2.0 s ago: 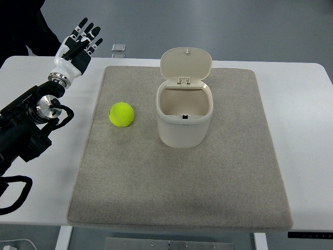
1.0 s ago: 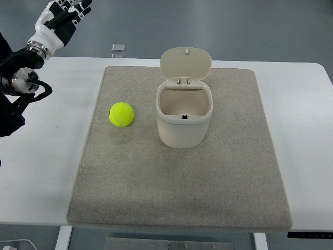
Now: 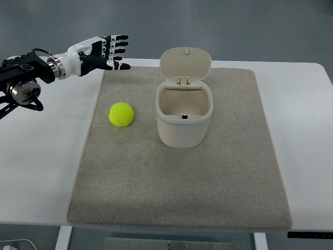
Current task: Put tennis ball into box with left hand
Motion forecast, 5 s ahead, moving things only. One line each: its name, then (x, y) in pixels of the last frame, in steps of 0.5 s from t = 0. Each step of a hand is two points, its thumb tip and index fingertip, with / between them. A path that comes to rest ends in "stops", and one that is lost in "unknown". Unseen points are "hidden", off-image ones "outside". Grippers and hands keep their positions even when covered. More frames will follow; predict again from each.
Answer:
black and white robot left hand: (130, 67)/(127, 37) (131, 85)/(135, 53) (121, 97)/(129, 63) (120, 107)/(129, 74) (121, 117)/(132, 85) (121, 126)/(135, 94) (118, 127)/(134, 95) (121, 131)/(137, 100) (124, 131)/(139, 103) (127, 127)/(139, 106) (129, 123)/(139, 107)

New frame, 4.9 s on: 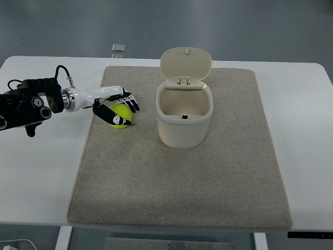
yellow tennis ball: (120, 116) (110, 116) (105, 117) (103, 115) (104, 116) (104, 116) (103, 116) (103, 119) (104, 118) (105, 115) hidden
black and white robot left hand: (131, 123)/(139, 109) (125, 122)/(137, 100) (115, 123)/(131, 95) (107, 125)/(123, 98) (103, 129)/(120, 102) (100, 129)/(118, 103) (102, 130)/(119, 104) (101, 133)/(118, 109) (104, 132)/(118, 112) (106, 129)/(118, 110) outside

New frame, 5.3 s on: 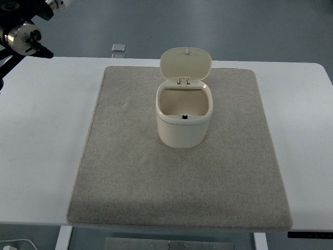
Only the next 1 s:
yellow tennis ball: hidden (227, 0) (224, 44)
black and white robot left hand: outside (229, 4)/(247, 0) (224, 57)/(246, 36)

